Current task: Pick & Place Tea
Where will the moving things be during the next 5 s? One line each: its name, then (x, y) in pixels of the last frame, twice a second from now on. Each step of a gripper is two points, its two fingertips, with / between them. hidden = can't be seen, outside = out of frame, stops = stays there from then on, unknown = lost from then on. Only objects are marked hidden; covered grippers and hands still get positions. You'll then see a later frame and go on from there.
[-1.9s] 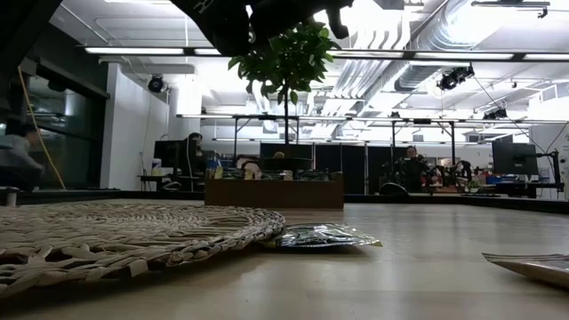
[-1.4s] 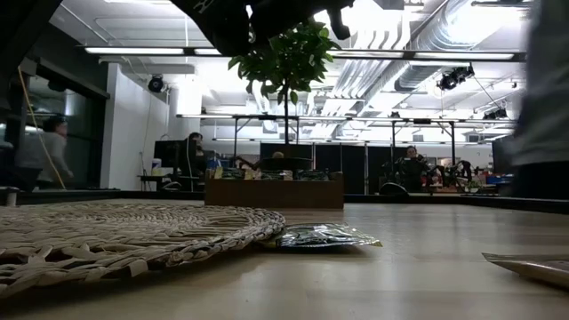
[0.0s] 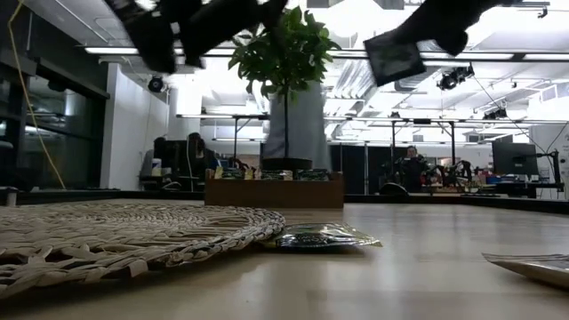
dark tea packet: (395, 58) (344, 110) (318, 145) (317, 175) (318, 179) stops
robot's left gripper: outside outside outside outside outside outside (251, 40)/(246, 25) (287, 60)/(285, 45) (362, 46)/(362, 45) outside outside
robot's right gripper: (396, 38)/(396, 38) (349, 93)/(349, 93) (311, 133)/(311, 133) (311, 155)/(311, 155) (315, 161)/(316, 162) (316, 152)/(318, 157) (353, 118)/(352, 123) (418, 128)/(418, 128) (513, 130)/(513, 130) outside outside

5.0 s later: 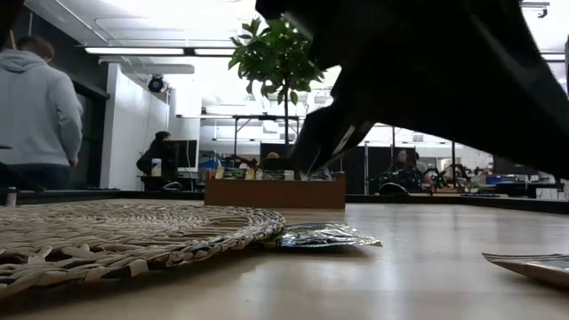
tan tea packet: (542, 268) (545, 266) (546, 272) (552, 273) (554, 269) (551, 261) (547, 253) (537, 229) (526, 201) (514, 172) (404, 112)
robot's left gripper: outside outside (558, 316)/(558, 316) outside outside (539, 288)/(539, 288) (536, 287)/(536, 287) (546, 285)/(546, 285) (467, 107)/(468, 107) (363, 76)/(363, 76) (263, 70)/(263, 70)
robot's right gripper: outside outside outside outside outside outside outside outside outside outside (410, 82)/(410, 82)

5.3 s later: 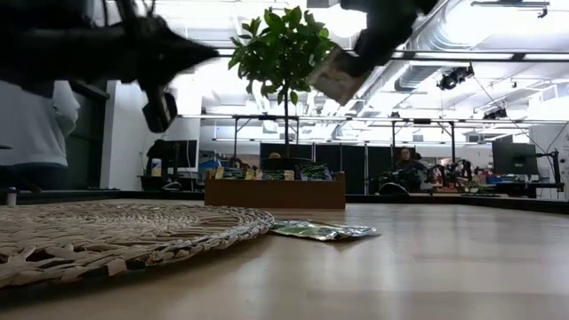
tan tea packet: (339, 76) (293, 125) (278, 151) (279, 162) (278, 171) (277, 178) stops
robot's left gripper: (222, 57)/(222, 57) (204, 41)/(204, 41) (203, 41)/(203, 41) (202, 41)/(202, 41) (200, 45)/(200, 45) (198, 82)/(198, 82) (201, 115)/(201, 115) (182, 153)/(182, 153) (148, 169)/(148, 169) (181, 128)/(181, 128) (234, 155)/(234, 155)
robot's right gripper: (360, 75)/(360, 75) (304, 121)/(304, 121) (291, 149)/(291, 149) (292, 152)/(292, 152) (294, 152)/(293, 152) (308, 148)/(307, 150) (309, 141)/(309, 141) (331, 126)/(331, 126) (311, 73)/(311, 73) outside outside

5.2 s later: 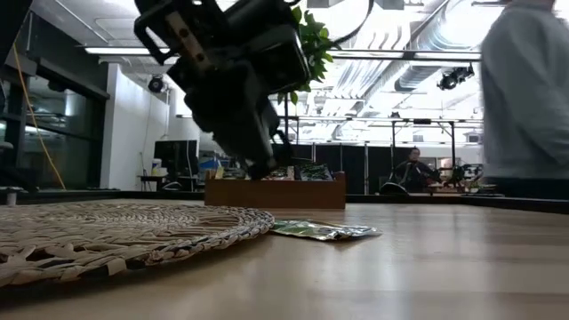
green and yellow tea packet: (323, 230) (323, 230) (320, 229) (320, 218) (339, 214) (348, 212) stops
robot's left gripper: (261, 157)/(261, 157) (298, 174)/(298, 174) (293, 210)/(293, 210) (307, 229)/(307, 229) (321, 223)/(321, 223) (314, 230)/(314, 230) (305, 238)/(305, 238) (308, 236)/(308, 236) (309, 235)/(309, 235) (312, 232)/(312, 232) (315, 224)/(315, 224)
robot's right gripper: outside outside outside outside outside (465, 164)/(465, 164) (504, 181)/(504, 181) (427, 189)/(430, 191) (374, 190)/(399, 216) (359, 198)/(386, 225) (370, 209)/(381, 220)

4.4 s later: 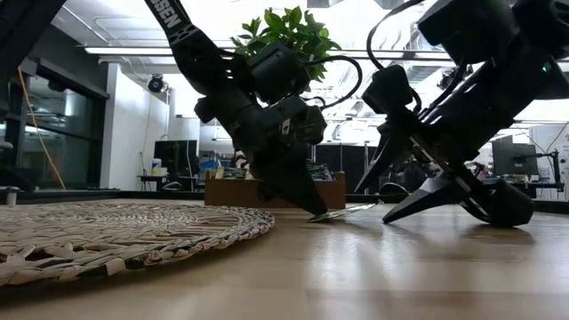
green and yellow tea packet: (341, 212) (345, 212) (347, 212) (349, 212) (379, 204) (406, 151) (430, 118) (436, 114) (428, 111) stops
robot's left gripper: (309, 235)/(309, 235) (315, 224)/(315, 224) (316, 224)/(316, 224) (303, 213)/(303, 213) (308, 195)/(308, 195) (344, 164)/(344, 163) (405, 96)/(405, 67) (406, 100)/(409, 74) (419, 88)/(425, 63) (420, 84)/(423, 70) (421, 80)/(421, 79)
robot's right gripper: (359, 197)/(385, 225) (368, 206)/(384, 222) (376, 215)/(376, 215) (388, 224)/(388, 224) (423, 232)/(423, 232) (445, 143)/(445, 143) (476, 107)/(476, 107) (481, 99)/(481, 99) (464, 100)/(464, 100) stops

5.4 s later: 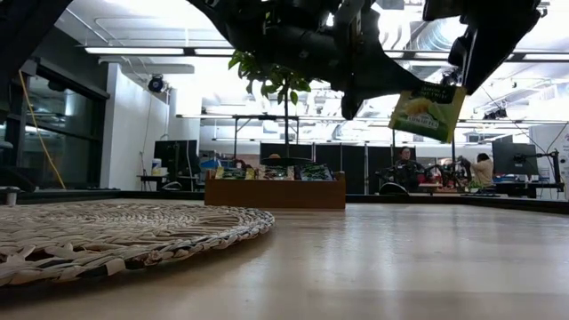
green and yellow tea packet: (428, 110) (420, 118) (390, 111) (347, 122) (304, 132) (269, 144) (247, 156) (237, 172) (236, 179) stops
robot's left gripper: (419, 84)/(419, 84) (414, 90)/(414, 90) (386, 89)/(386, 89) (327, 103)/(327, 103) (312, 111)/(312, 111) (253, 116)/(253, 116) (239, 129)/(239, 129) (235, 153)/(235, 153) (234, 162)/(234, 161) (235, 152)/(239, 145) (226, 112)/(226, 111)
robot's right gripper: (472, 91)/(468, 95) (490, 43)/(486, 59) (516, 69)/(513, 81) (511, 88)/(508, 95) (502, 87)/(502, 94) (498, 86)/(498, 93) (489, 80)/(491, 88) (489, 79)/(491, 88) (494, 79)/(495, 89) (494, 79)/(495, 89) (483, 71)/(485, 79)

